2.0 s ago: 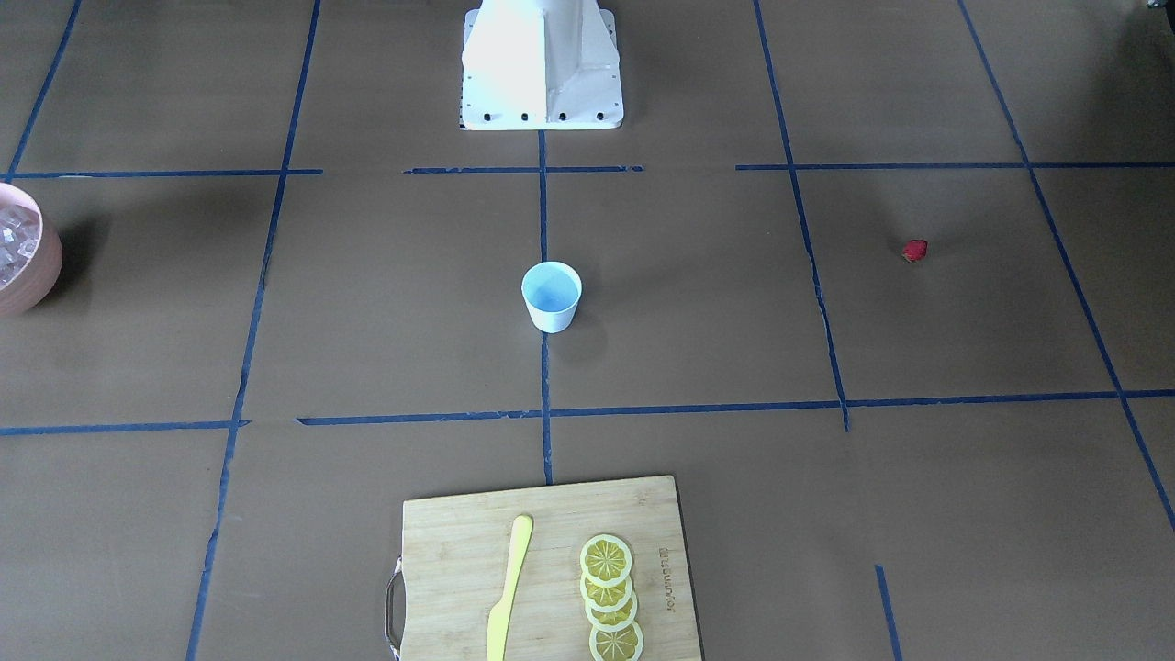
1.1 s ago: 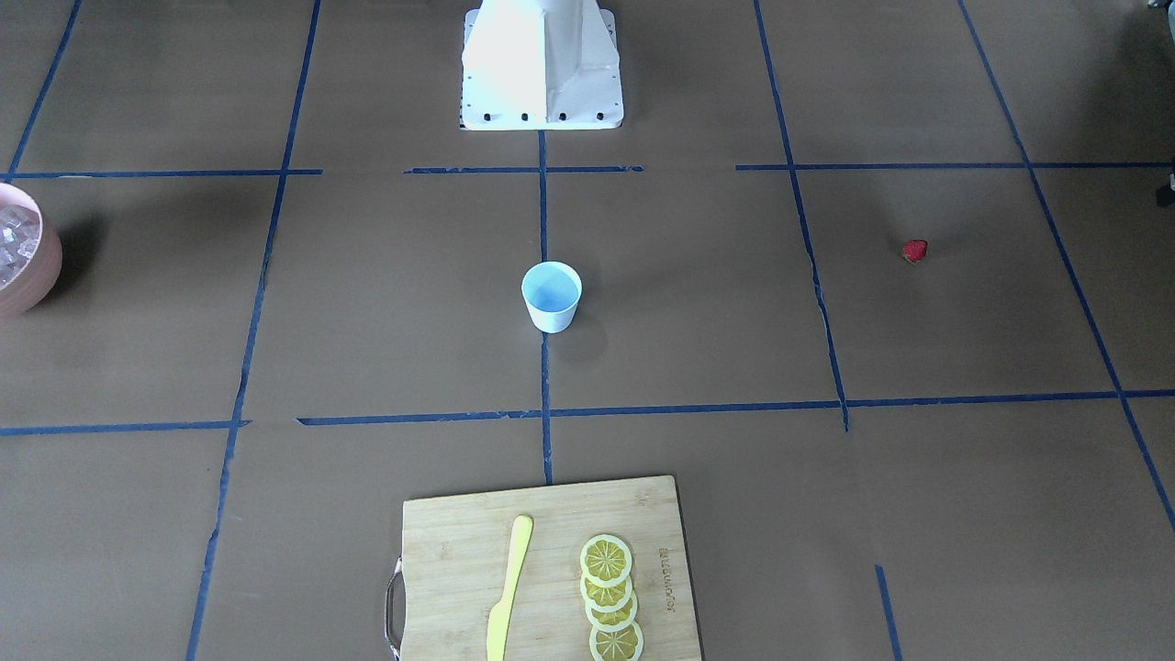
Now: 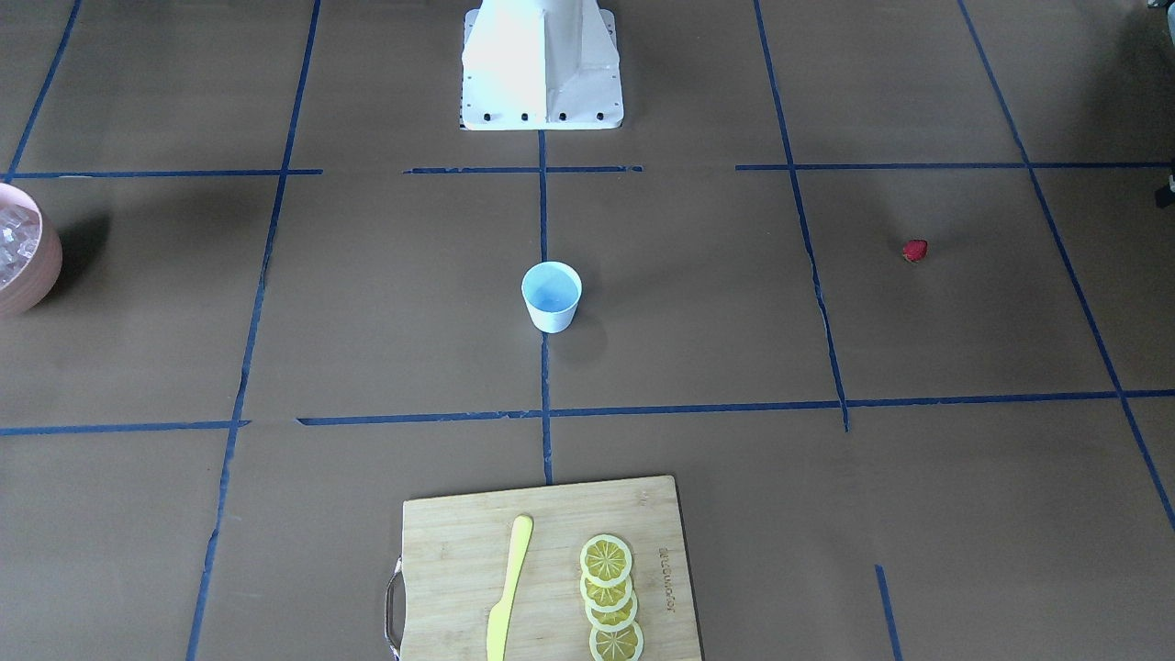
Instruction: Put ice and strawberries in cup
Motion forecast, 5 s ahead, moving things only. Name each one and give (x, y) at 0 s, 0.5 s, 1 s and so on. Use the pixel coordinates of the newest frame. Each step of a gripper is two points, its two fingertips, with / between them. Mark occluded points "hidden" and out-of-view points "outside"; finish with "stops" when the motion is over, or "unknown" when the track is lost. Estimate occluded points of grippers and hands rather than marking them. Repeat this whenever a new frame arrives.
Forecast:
robot's right gripper: outside (18, 236)/outside (41, 240)/(0, 220) (50, 244)/(14, 222) (53, 244)/(19, 224) (63, 246)/(30, 227) (62, 246)/(39, 232) (58, 246)/(41, 236) (54, 241)/(41, 234) (50, 221)/(37, 215) (132, 254)/(122, 248)

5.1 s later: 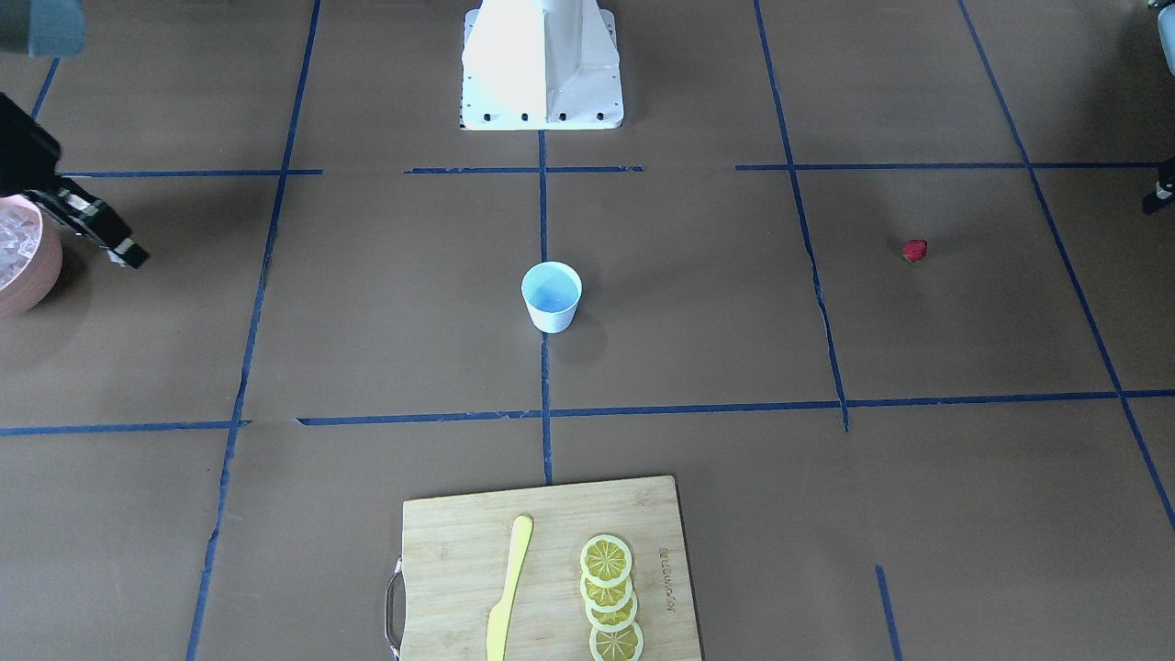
clear ice cube: (119, 255) (320, 264) (516, 272) (539, 291) (554, 303) stops
robot's right gripper: (163, 260)/(153, 253) (398, 276)/(384, 267) (543, 291)/(527, 283) (571, 299)/(554, 291) (579, 304)/(538, 282) (390, 326)/(353, 298) (108, 264)/(70, 247) (17, 203)/outside (13, 200)/outside (13, 216)/outside (21, 229)/outside

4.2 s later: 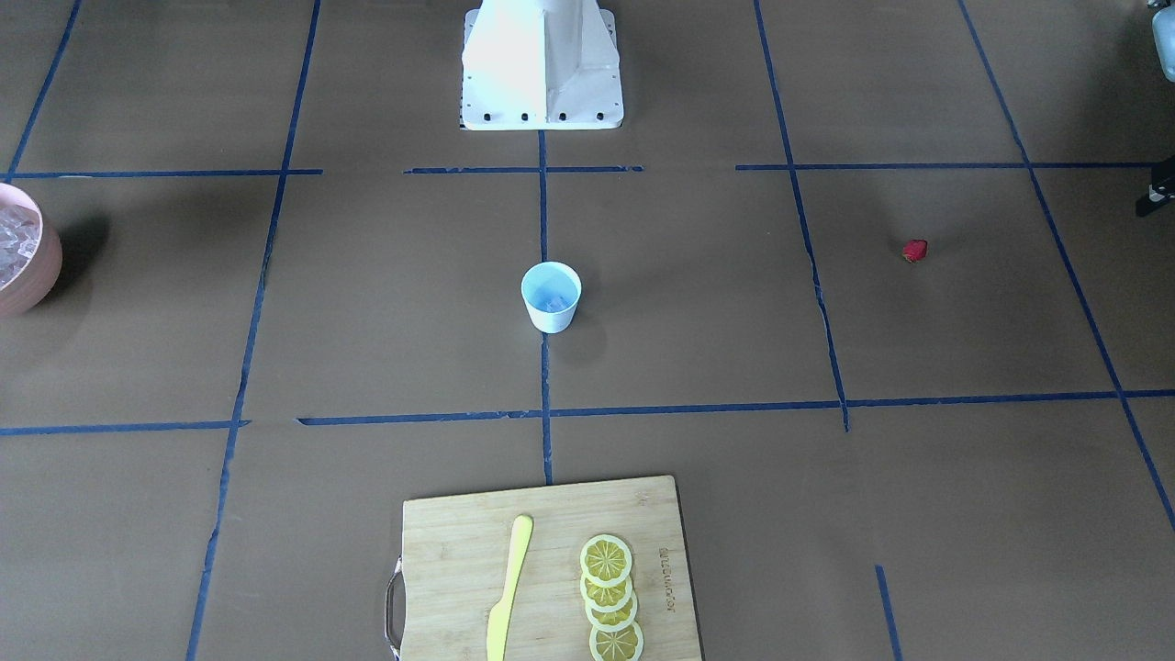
clear ice cube: hidden hidden hidden hidden hidden hidden hidden hidden (299, 268) (410, 273) (522, 277)
robot's right gripper: (12, 211)/outside (19, 221)/outside (24, 234)/outside (27, 240)/outside (26, 243)/outside (17, 244)/(1, 246) (15, 229)/outside (124, 250)/(110, 250) (336, 270)/(323, 269) (528, 279)/(514, 277) (566, 288)/(552, 285)

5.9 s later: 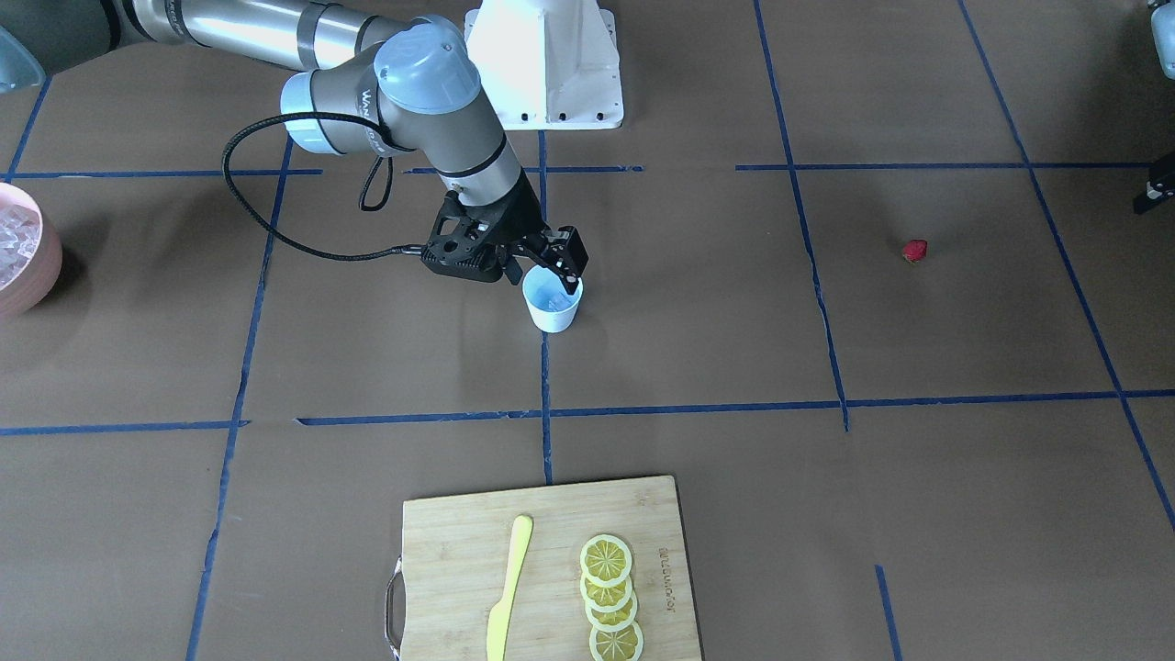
robot's right gripper: (586, 302)/(535, 291) (496, 310)/(449, 297) (268, 282)/(223, 274) (72, 228)/(18, 226) (14, 213)/outside (24, 240)/outside (53, 248)/outside (47, 256)/outside (41, 264)/(3, 266) (33, 262)/(17, 263) (67, 245)/(51, 246)

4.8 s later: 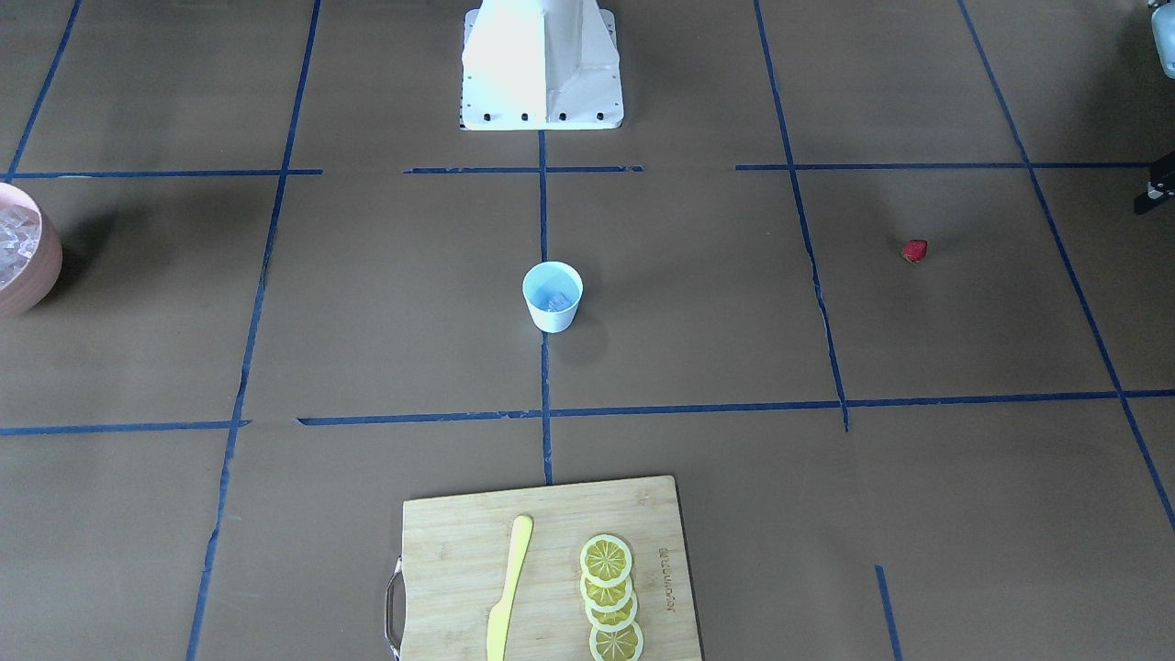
clear ice cube: hidden hidden hidden (508, 266) (531, 284) (549, 299) stops
robot's left gripper: outside outside outside outside outside outside outside/(1147, 237) (1103, 277)/(1026, 261) (1066, 267)/(993, 258) (1033, 259)/(964, 250) (1020, 262)/(953, 253)
robot's right gripper: (36, 246)/(20, 247) (171, 253)/(158, 253) (418, 250)/(406, 249) (567, 279)/(553, 277) (576, 289)/(561, 286) (592, 288)/(543, 278) (495, 314)/(440, 297) (249, 298)/(202, 285) (193, 293)/(146, 283) stops

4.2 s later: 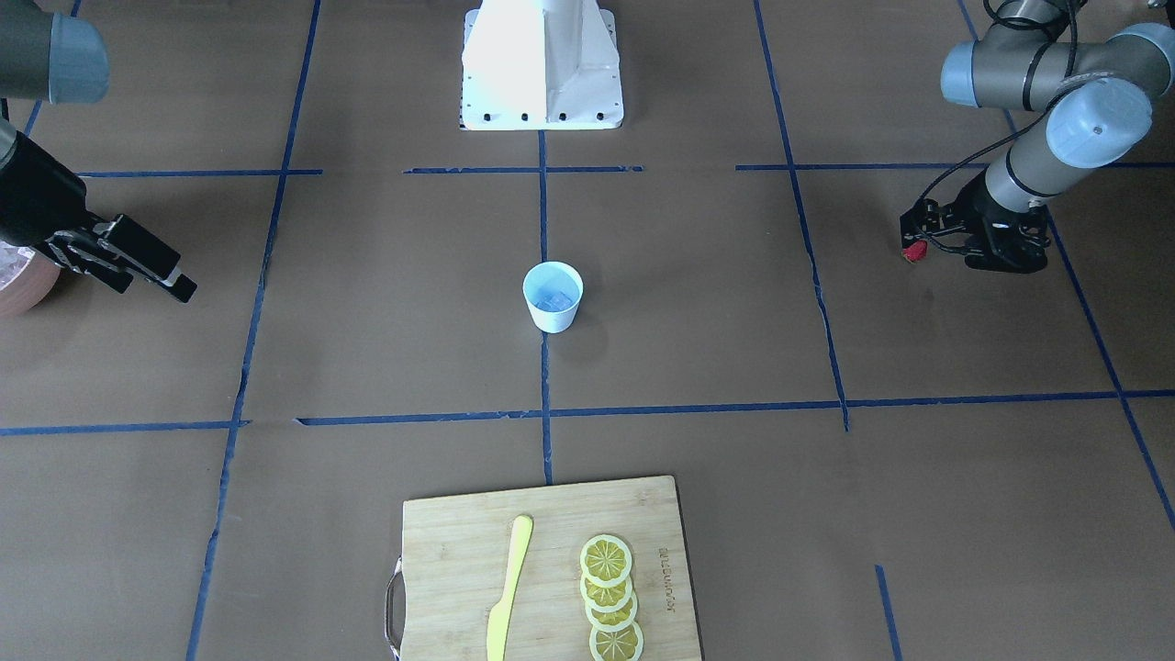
red strawberry: (914, 250) (914, 250) (914, 250) (914, 250) (892, 247) (818, 249) (691, 256) (564, 262) (556, 281) (556, 296) (556, 296)
robot's left gripper: (1049, 262)/(977, 254) (1027, 260)/(959, 251) (1016, 266)/(950, 256) (1006, 269)/(959, 261) (982, 266)/(959, 262) (881, 267)/(858, 261) (674, 269)/(650, 264) (585, 272)/(561, 268) (587, 271)/(553, 265) (602, 284)/(552, 277) (757, 297)/(699, 288)
robot's right gripper: (192, 294)/(144, 284) (191, 294)/(143, 284) (192, 294)/(144, 284) (193, 291)/(145, 283) (192, 288)/(144, 279) (192, 288)/(144, 280) (190, 287)/(142, 278) (191, 287)/(143, 279) (190, 288)/(143, 279) (186, 287)/(139, 278) (103, 289)/(54, 282)

